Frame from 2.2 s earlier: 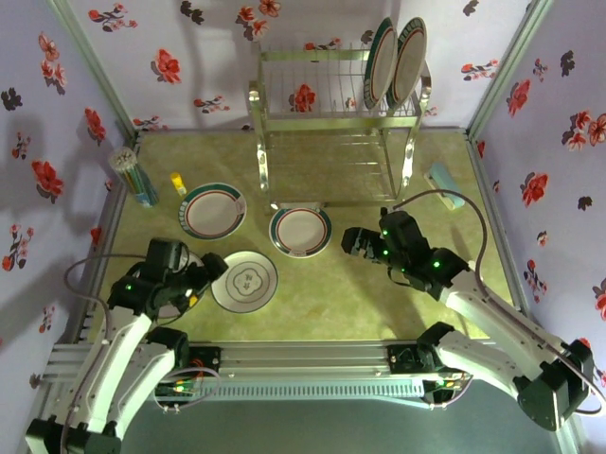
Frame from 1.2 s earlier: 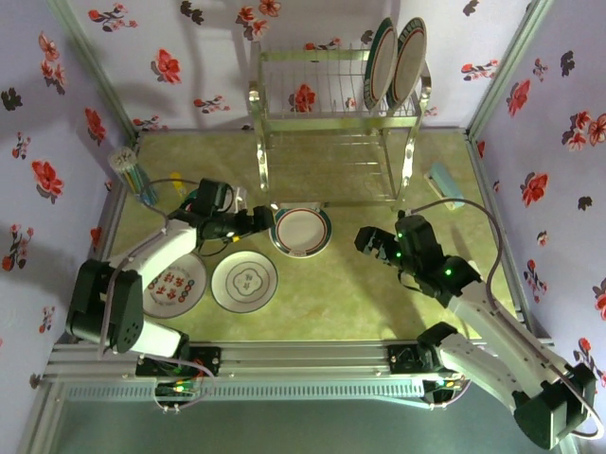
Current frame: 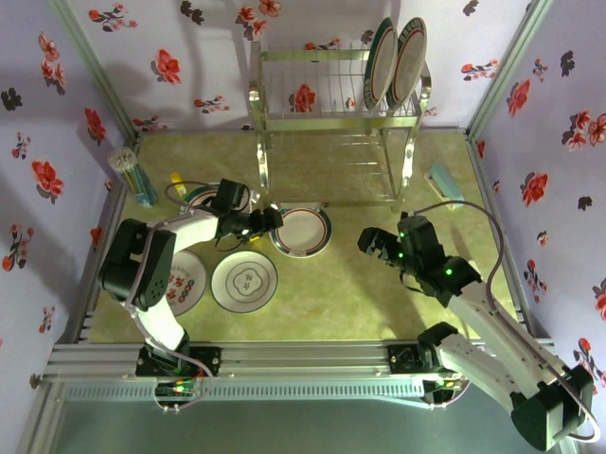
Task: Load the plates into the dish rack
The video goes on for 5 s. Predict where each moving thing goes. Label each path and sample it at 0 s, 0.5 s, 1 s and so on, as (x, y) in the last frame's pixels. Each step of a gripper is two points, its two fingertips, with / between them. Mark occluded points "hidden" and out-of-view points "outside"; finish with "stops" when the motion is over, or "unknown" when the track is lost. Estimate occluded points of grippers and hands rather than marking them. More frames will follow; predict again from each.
robot's left gripper: (264, 233)/(282, 224) (268, 233)/(284, 224) (271, 231)/(284, 223) (274, 230)/(283, 224) (276, 234)/(282, 230) (278, 232)/(280, 231) (277, 232)/(278, 231) (273, 236)/(274, 235) (268, 234)/(269, 234) (269, 233)/(270, 232) (275, 231)/(276, 231)
robot's right gripper: (365, 237)/(393, 250) (367, 237)/(395, 250) (369, 238)/(397, 251) (371, 238)/(398, 252) (373, 240)/(400, 254) (374, 240)/(401, 254) (375, 241)/(402, 254) (375, 241)/(402, 254) (364, 244)/(390, 258) (342, 239)/(362, 249) (333, 233)/(348, 243)

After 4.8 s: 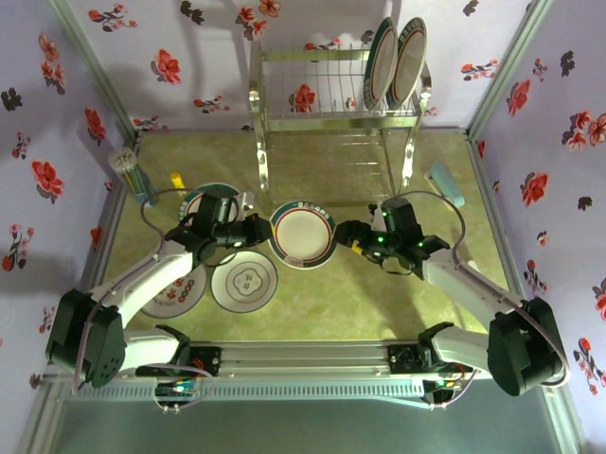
small green-rimmed plate: (302, 235) (307, 232) (307, 231) (307, 231) (309, 234) (318, 236) (327, 228) (332, 178) (351, 103) (367, 48) (366, 43)
robot's left gripper: (273, 231)/(274, 231) (278, 228)/(279, 227) (279, 227)/(280, 226) (278, 228)/(279, 228) (276, 230)/(282, 227) (270, 231)/(290, 222) (255, 220)/(276, 209) (233, 216)/(254, 204) (230, 219)/(252, 206) stops
robot's right gripper: (335, 236)/(353, 246) (330, 231)/(343, 240) (331, 231)/(339, 237) (335, 232)/(338, 233) (337, 231)/(337, 231) (347, 236)/(348, 236) (356, 223)/(358, 223) (353, 179)/(355, 179) (380, 110)/(382, 110) (379, 63)/(381, 63) (384, 54)/(386, 54)

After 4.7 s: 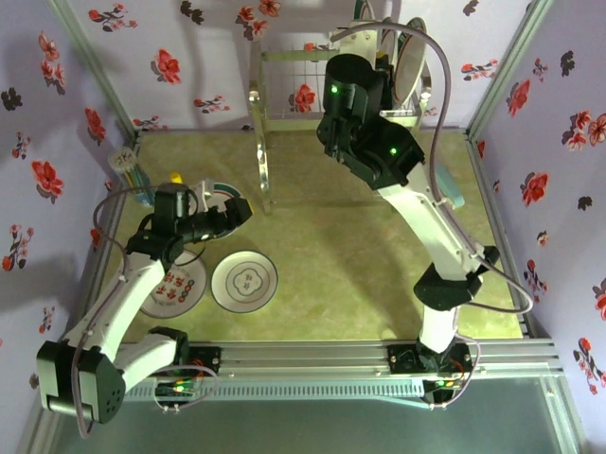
small green-rimmed plate: (365, 40) (366, 44) (356, 53) (351, 61) (351, 67) (351, 69) (355, 71) (359, 73) stops
robot's left gripper: (229, 220)/(251, 208) (226, 222)/(249, 210) (226, 223)/(248, 211) (225, 224)/(248, 212) (224, 224)/(247, 212) (224, 225)/(247, 212) (224, 223)/(247, 211) (224, 223)/(247, 211) (223, 222)/(246, 210) (221, 224)/(244, 212) (191, 225)/(221, 210)
robot's right gripper: (378, 56)/(380, 56) (383, 56)/(385, 56) (370, 60)/(371, 60) (368, 64)/(370, 64) (364, 68)/(366, 68) (363, 70)/(365, 70) (362, 70)/(365, 70) (355, 69)/(367, 70) (357, 52)/(376, 55) (355, 49)/(404, 56) (395, 124)/(444, 132)

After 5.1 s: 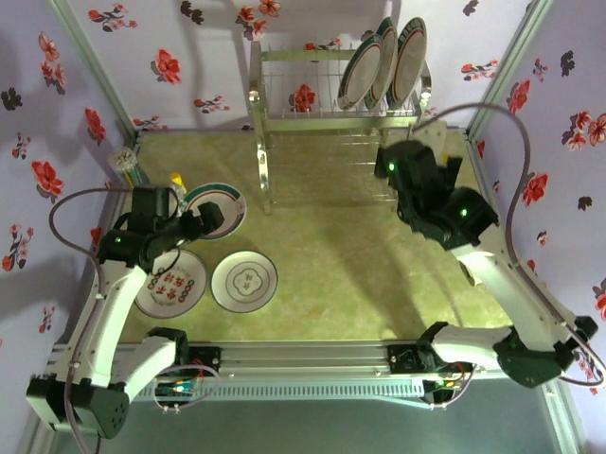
robot's left gripper: (186, 231)/(217, 215) (175, 260)/(207, 242) (173, 294)/(200, 267) (191, 282)/(215, 257) (199, 274)/(222, 251) (198, 271)/(223, 250) stops
robot's right gripper: (393, 149)/(440, 156) (351, 225)/(387, 229) (335, 231)/(368, 238) (307, 250)/(335, 254) (276, 261)/(300, 264) (268, 268)/(286, 271) (266, 271)/(281, 273) (267, 274)/(281, 276) (264, 273)/(276, 275) stops

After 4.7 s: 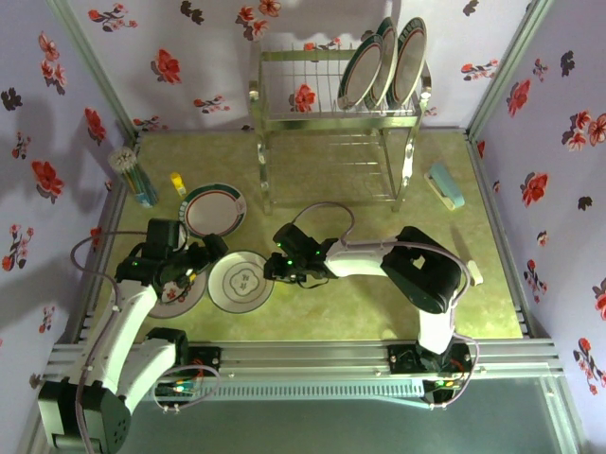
white plate with black motif: (241, 282) (242, 280) (244, 278) (260, 265) (288, 222) (319, 141) (345, 67) (343, 44) (336, 51) stops
robot's left gripper: (197, 269)/(223, 248) (198, 269)/(223, 248) (198, 269)/(223, 248) (197, 265)/(222, 244) (197, 252)/(223, 233) (197, 236)/(223, 217) (197, 235)/(223, 216) (192, 224)/(220, 207) stops
robot's right gripper: (267, 275)/(273, 276) (268, 275)/(271, 276) (268, 271)/(269, 271) (286, 260)/(286, 260) (320, 215)/(320, 215) (355, 144)/(356, 144) (385, 74)/(386, 74) (364, 52)/(365, 52) (351, 62)/(351, 62) stops

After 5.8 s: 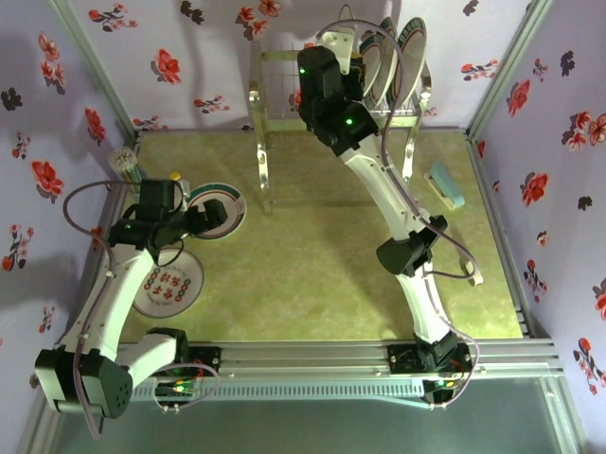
white plate with black motif: (341, 52) (336, 61) (332, 65) (337, 67) (341, 69) stops
robot's left gripper: (190, 226)/(221, 213) (190, 228)/(221, 216) (190, 233)/(221, 220) (190, 235)/(221, 222) (190, 235)/(220, 222) (188, 237)/(218, 223) (164, 240)/(196, 220) (122, 274)/(150, 244) (142, 297)/(156, 262) (127, 296)/(144, 261) (143, 247)/(170, 223)
robot's right gripper: (356, 58)/(357, 58) (350, 68)/(351, 68) (340, 73)/(342, 73) (341, 80)/(345, 80) (340, 85)/(348, 86) (346, 77)/(358, 79) (383, 97)/(433, 110) (368, 191)/(410, 196) (369, 206)/(408, 211) (338, 220)/(371, 222) (258, 250)/(284, 251)

